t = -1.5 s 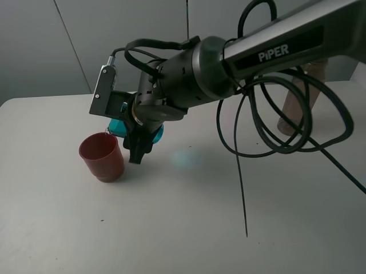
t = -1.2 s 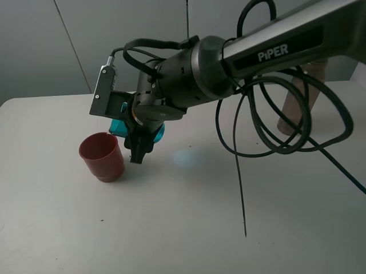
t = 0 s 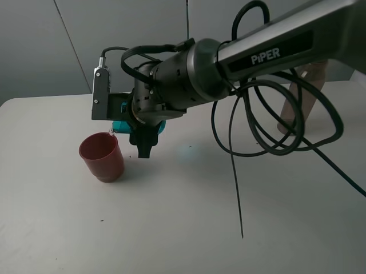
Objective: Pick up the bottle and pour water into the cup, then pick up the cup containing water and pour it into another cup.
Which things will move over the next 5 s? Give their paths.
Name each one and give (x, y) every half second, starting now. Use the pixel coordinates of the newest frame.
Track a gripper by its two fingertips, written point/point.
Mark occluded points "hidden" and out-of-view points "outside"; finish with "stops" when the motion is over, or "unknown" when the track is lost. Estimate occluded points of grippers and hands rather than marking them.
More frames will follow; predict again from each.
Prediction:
teal translucent cup: (138, 118) (135, 114) (133, 109) (128, 105) (121, 100) (116, 98) (114, 98) (111, 100) (106, 91) (130, 88) (175, 94)
black robot gripper: (137, 139)/(138, 102) (137, 133)/(134, 97) (138, 128)/(129, 91) (136, 123)/(121, 86) (131, 117)/(112, 82) (127, 114)/(107, 79) (127, 113)/(105, 79) (126, 113)/(103, 81) (115, 110)/(105, 70) (131, 108)/(140, 71) (169, 109)/(194, 87)

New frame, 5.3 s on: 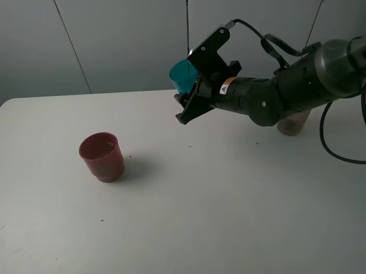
teal translucent cup: (189, 82) (201, 94) (203, 110) (206, 117) (207, 122) (208, 124) (212, 126) (213, 127) stops
black robot gripper: (177, 98)/(208, 81) (188, 104)/(217, 93) (190, 119)/(220, 108) (193, 124)/(222, 115) (194, 129)/(224, 120) (191, 131)/(230, 120) (190, 120)/(235, 110) (187, 96)/(231, 87) (217, 83)/(258, 73) (298, 91)/(333, 78) outside

